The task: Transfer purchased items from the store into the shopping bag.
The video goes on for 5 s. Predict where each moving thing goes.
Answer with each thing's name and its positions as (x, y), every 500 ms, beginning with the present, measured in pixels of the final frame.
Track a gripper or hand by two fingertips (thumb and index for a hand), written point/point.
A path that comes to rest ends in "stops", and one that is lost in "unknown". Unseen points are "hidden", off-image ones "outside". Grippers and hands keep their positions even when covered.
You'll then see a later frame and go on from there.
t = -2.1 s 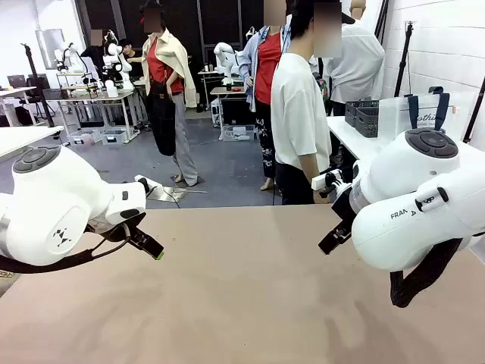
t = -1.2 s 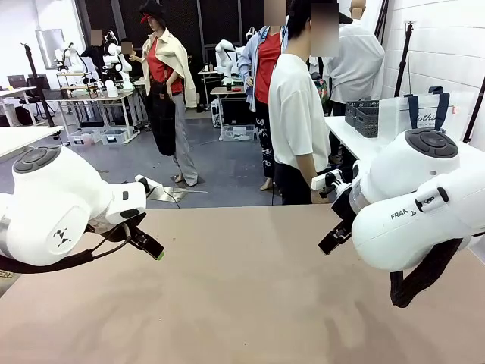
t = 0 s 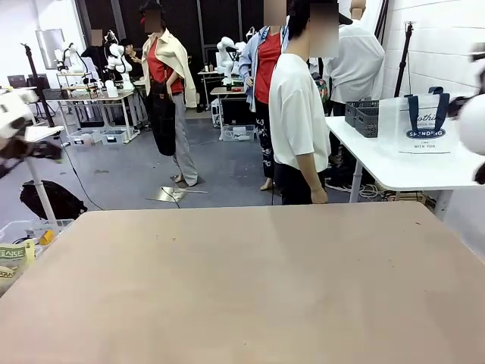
translucent white shopping bag with navy handles: (423, 125) (423, 125) (423, 125) (423, 125) (413, 125) (403, 125) (390, 124) (364, 119) (328, 123) (275, 138) (242, 153)
hand on the left: (327, 202)/(324, 209) (327, 202)/(324, 209) (346, 176)/(344, 183) (377, 135)/(376, 140) (372, 135)/(373, 140) (366, 134)/(370, 141) (357, 134)/(362, 141) (331, 134)/(337, 140) (294, 138)/(300, 143) (249, 145)/(255, 150) (231, 151)/(232, 156)
hand on the right: outside outside outside outside outside outside outside outside (308, 182)/(312, 188) (298, 191)/(301, 196) (298, 202)/(302, 208)
robot's left gripper: (69, 159)/(35, 155) (28, 177)/outside stops
robot's right gripper: outside/(444, 116) outside outside stops

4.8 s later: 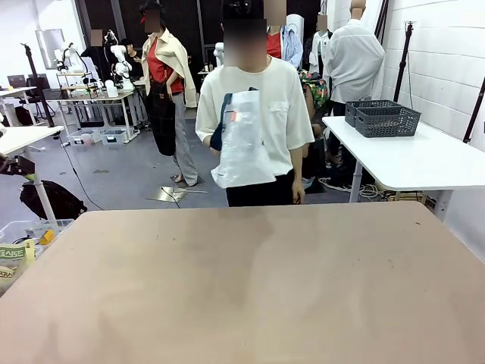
translucent white shopping bag with navy handles: (242, 142) (241, 170) (239, 198) (239, 224) (239, 229) stops
hand on the left: (230, 147)/(235, 152) (231, 157)/(229, 163) (231, 166)/(222, 174) (230, 185)/(222, 194) (220, 204)/(214, 211) (217, 210)/(212, 217) (217, 212)/(212, 219) (215, 212)/(211, 219) outside outside outside
hand on the right: (295, 200)/(299, 206) (302, 206)/(306, 212) (310, 211)/(314, 218) (310, 213)/(313, 220) (307, 213)/(311, 220) (306, 214)/(310, 221) (307, 215)/(310, 221) (303, 212)/(307, 219) (299, 203)/(305, 209) (286, 193)/(289, 199) outside
robot's left gripper: (28, 177)/outside (28, 177)/outside (28, 177)/outside (28, 177)/outside (60, 165)/(25, 166) (157, 124)/(129, 122) (204, 113)/(177, 114) (202, 112)/(176, 114) (229, 129)/(203, 129) (238, 143)/(213, 139) (243, 160)/(219, 154)
robot's right gripper: outside outside outside outside outside (440, 118)/(400, 115) (407, 115)/(370, 111) (405, 117)/(367, 113) (349, 137)/(311, 134) (311, 151)/(273, 151) (293, 164)/(255, 164)

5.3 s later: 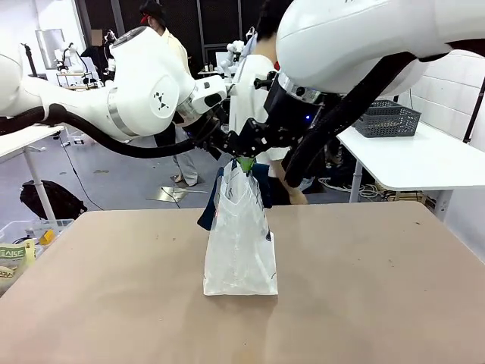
translucent white shopping bag with navy handles: (239, 229) (239, 229) (239, 229) (239, 229) (239, 229) (240, 225) (240, 209) (237, 202) (229, 215) stops
hand on the left: (307, 202)/(302, 210) (339, 195)/(333, 202) outside (396, 113)/(402, 117) (395, 113)/(401, 117) (395, 112)/(400, 117) outside outside outside outside outside
robot's left gripper: (245, 164)/(221, 157) (246, 164)/(222, 158) (245, 165)/(221, 159) (243, 167)/(220, 160) (238, 170)/(224, 165) (232, 169)/(229, 168) (204, 156)/(203, 156) (181, 161)/(181, 161) (181, 166)/(181, 166) stops
robot's right gripper: (283, 169)/(245, 169) (274, 175)/(234, 174) (276, 178)/(237, 178) (275, 186)/(237, 186) (266, 189)/(246, 189) (260, 188)/(259, 188) (288, 171)/(288, 171) (295, 173)/(294, 173) (280, 196)/(279, 196) stops

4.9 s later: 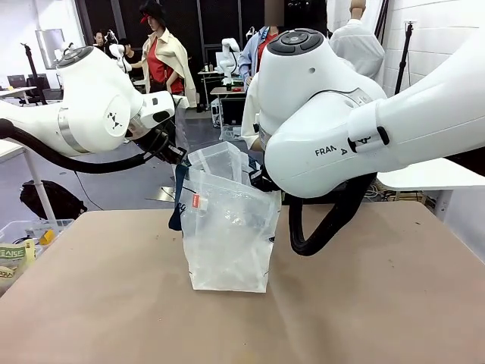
dark gray plastic basket: hidden (354, 193) (358, 221) (358, 234) stops
brown spiral notebook: hidden (352, 192) (355, 219) (356, 236) (357, 236) (357, 237) (357, 237) (357, 237) (357, 237) (355, 227) hidden
hand on the left: outside outside (312, 201)/(307, 216) (313, 208)/(308, 225) (312, 209)/(308, 226) (312, 209)/(308, 227) (312, 209)/(308, 227) (312, 209)/(308, 227) outside (340, 196)/(329, 214) outside

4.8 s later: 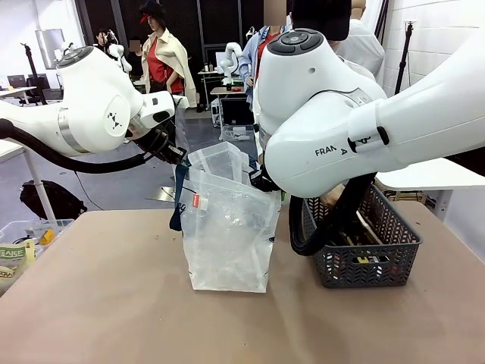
brown spiral notebook: (352, 213) hidden (239, 149) (239, 176) (239, 211) (239, 224) (239, 224) (239, 224) (239, 224) (238, 227) (236, 233)
black and yellow tool: (354, 246) (354, 246) (354, 246) (354, 246) (354, 246) hidden hidden hidden (233, 140) (230, 172) (225, 224)
hand on the left: (343, 190)/(333, 206) outside (239, 135)/(230, 142) (238, 145)/(229, 153) (309, 199)/(309, 213) outside outside outside (246, 142)/(237, 147) outside outside

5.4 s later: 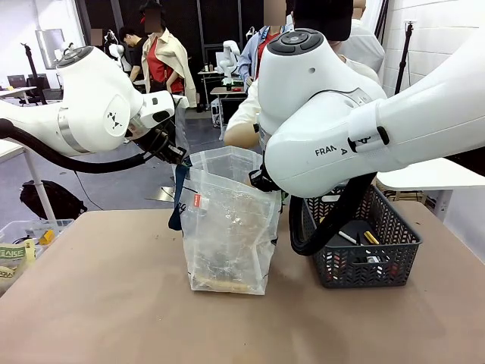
small white and red item: (374, 261) (375, 261) (375, 261) (372, 245) hidden hidden hidden hidden hidden hidden hidden
hand on the left: outside (364, 224)/(348, 235) (378, 249)/(359, 259) (368, 240)/(358, 252) outside outside outside outside (358, 229)/(350, 237) (351, 227)/(342, 233) (336, 211)/(328, 220)

